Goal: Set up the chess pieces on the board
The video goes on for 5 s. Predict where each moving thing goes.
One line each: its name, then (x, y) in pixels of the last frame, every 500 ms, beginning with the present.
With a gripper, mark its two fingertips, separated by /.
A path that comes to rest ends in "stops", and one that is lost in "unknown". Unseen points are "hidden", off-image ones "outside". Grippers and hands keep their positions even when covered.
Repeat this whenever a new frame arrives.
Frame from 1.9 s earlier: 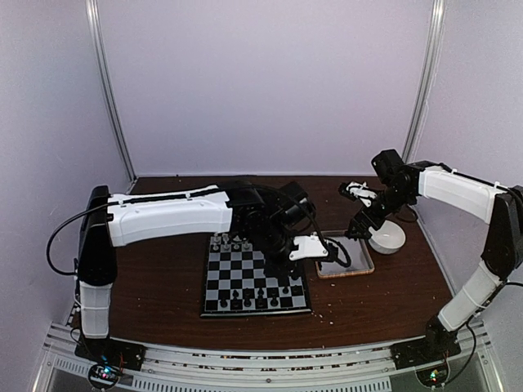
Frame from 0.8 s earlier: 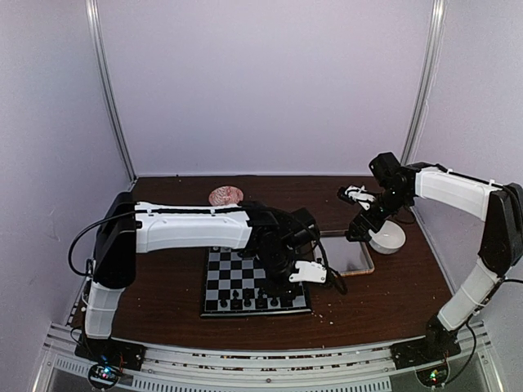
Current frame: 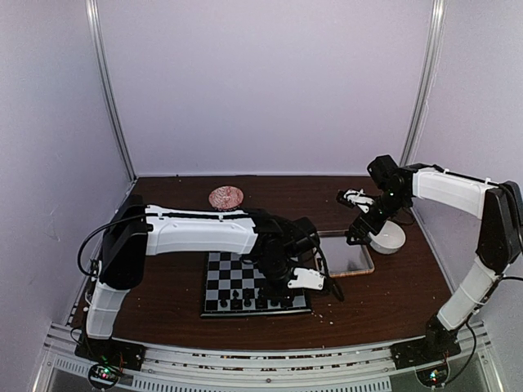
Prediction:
robot's left gripper: (289, 303)/(289, 304) (289, 302)/(289, 303) (289, 299)/(289, 300) (290, 297)/(289, 302) (292, 277)/(291, 285) (275, 213)/(278, 222) (262, 202)/(267, 211) stops
robot's right gripper: (348, 242)/(363, 223) (348, 243)/(363, 225) (348, 244)/(362, 226) (348, 245)/(362, 227) (350, 235)/(365, 215) (358, 204)/(368, 189) (340, 245)/(341, 235) (327, 258)/(325, 248) (325, 269)/(322, 258) (330, 275)/(326, 265) (334, 274)/(331, 266)

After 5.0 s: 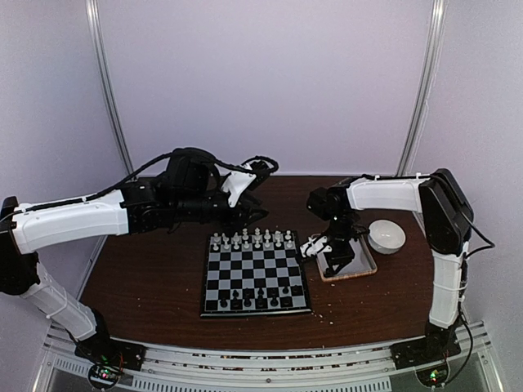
black chess rook: hidden hidden hidden hidden hidden (327, 274) (332, 253) (322, 242) (315, 240) (315, 243) (315, 244)
robot's left gripper: (261, 205)/(267, 213) (261, 205)/(267, 214) (261, 205)/(266, 213) (261, 206)/(267, 215) (262, 207)/(268, 216) (264, 207)/(269, 214) (273, 215)/(277, 222) (292, 235)/(295, 243) (310, 234)/(314, 244) (314, 234)/(317, 242) (314, 237)/(316, 245)
robot's right gripper: (334, 274)/(331, 265) (331, 274)/(327, 264) (332, 276)/(328, 267) (332, 278)/(328, 269) (331, 278)/(327, 270) (332, 276)/(330, 271) (336, 257)/(336, 253) (323, 240)/(323, 238) (318, 242)/(318, 240) (316, 248)/(316, 245) (317, 249)/(316, 246)

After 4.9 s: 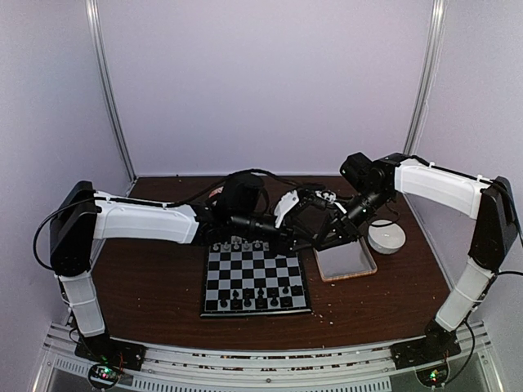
black chess rook: (315, 244) (315, 245) (315, 244) hidden hidden hidden hidden hidden (212, 304) stops
robot's left gripper: (314, 236)/(316, 244) (314, 240)/(316, 245) (314, 242)/(314, 243) (271, 243)/(272, 245) (214, 260)/(215, 262) (209, 290)/(210, 292) (214, 298)/(215, 299) (212, 299)/(213, 301) (212, 300)/(213, 301) (210, 297)/(214, 303) (207, 261)/(214, 270)
robot's right gripper: (317, 248)/(316, 246) (317, 249)/(316, 247) (320, 251)/(318, 245) (330, 245)/(330, 236) (333, 246)/(335, 237) (334, 244)/(336, 235) (334, 245)/(336, 236) (334, 245)/(337, 236) (335, 245)/(337, 236) (334, 245)/(336, 236) (338, 243)/(341, 234)

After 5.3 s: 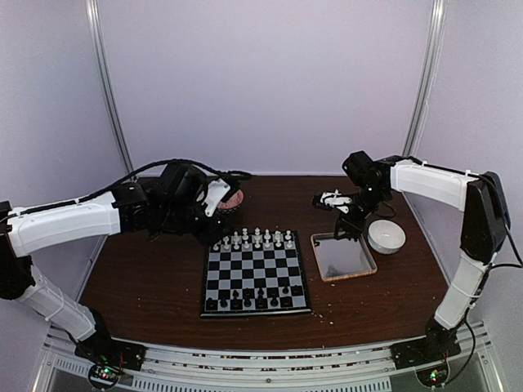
black chess pawn: (317, 243) (317, 243) (317, 244) (318, 246) (319, 250) (319, 251) (320, 252) (320, 253) (320, 252) (317, 252) (305, 277)
robot's left gripper: (222, 221)/(232, 230) (237, 211)/(247, 218) (240, 213)/(250, 220) (242, 217)/(252, 224) (244, 223)/(254, 229) (251, 223)/(259, 233) (256, 224)/(264, 234) (255, 224)/(263, 234) (257, 224)/(264, 235) (268, 235)/(272, 256) (297, 250)/(295, 270)
robot's right gripper: (336, 238)/(339, 228) (324, 243)/(326, 233) (320, 246)/(320, 238) (318, 248)/(318, 242) (322, 251)/(322, 248) (328, 249)/(328, 246) (321, 249)/(321, 243) (320, 258)/(320, 254) (326, 257)/(326, 255) (319, 250)/(319, 248) (309, 270)/(308, 268)

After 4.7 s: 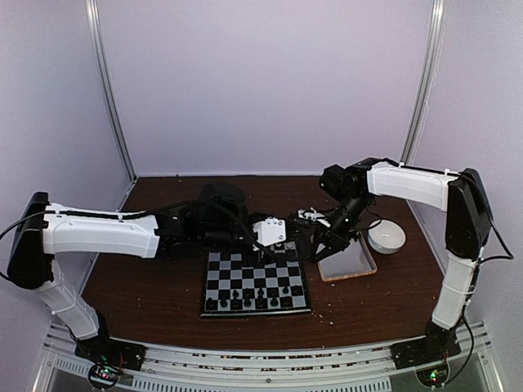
black chess pawn: (313, 261) (300, 289) (295, 303) (299, 298) (300, 295) (300, 294) (302, 294) (304, 293) (302, 285) (292, 272) (290, 271)
robot's left gripper: (287, 232)/(289, 255) (300, 255)/(297, 274) (284, 242)/(285, 262) (234, 215)/(245, 230) (225, 218)/(237, 232) (225, 218)/(237, 232) (225, 218)/(237, 232) (224, 217)/(237, 231) (240, 220)/(250, 236) (278, 241)/(281, 258) (282, 262)/(282, 277)
robot's right gripper: (312, 262)/(312, 260) (309, 271)/(309, 270) (319, 266)/(318, 261) (307, 289)/(307, 280) (301, 295)/(303, 284) (301, 297)/(303, 288) (302, 296)/(303, 289) (303, 295)/(303, 291) (299, 279)/(300, 276) (290, 269)/(290, 266) (290, 272)/(289, 270)

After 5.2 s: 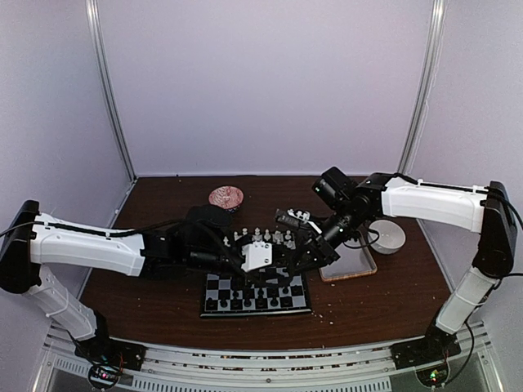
black chess pawn: (290, 271) (290, 271) (290, 271) hidden hidden hidden hidden (211, 292) stops
robot's left gripper: (282, 263)/(282, 276) (284, 263)/(284, 274) (286, 267)/(287, 273) (287, 269)/(287, 271) (262, 270)/(263, 271) (204, 272)/(204, 273) (210, 285)/(210, 286) (211, 290)/(211, 291) (209, 293)/(210, 295) (209, 289)/(211, 295) (219, 245)/(224, 251)
robot's right gripper: (289, 273)/(289, 271) (289, 272)/(289, 270) (289, 272)/(289, 270) (290, 272)/(289, 268) (314, 253)/(312, 247) (317, 256)/(315, 250) (318, 259)/(317, 253) (319, 260)/(317, 254) (320, 262)/(318, 256) (321, 263)/(319, 257) (338, 235)/(342, 228)

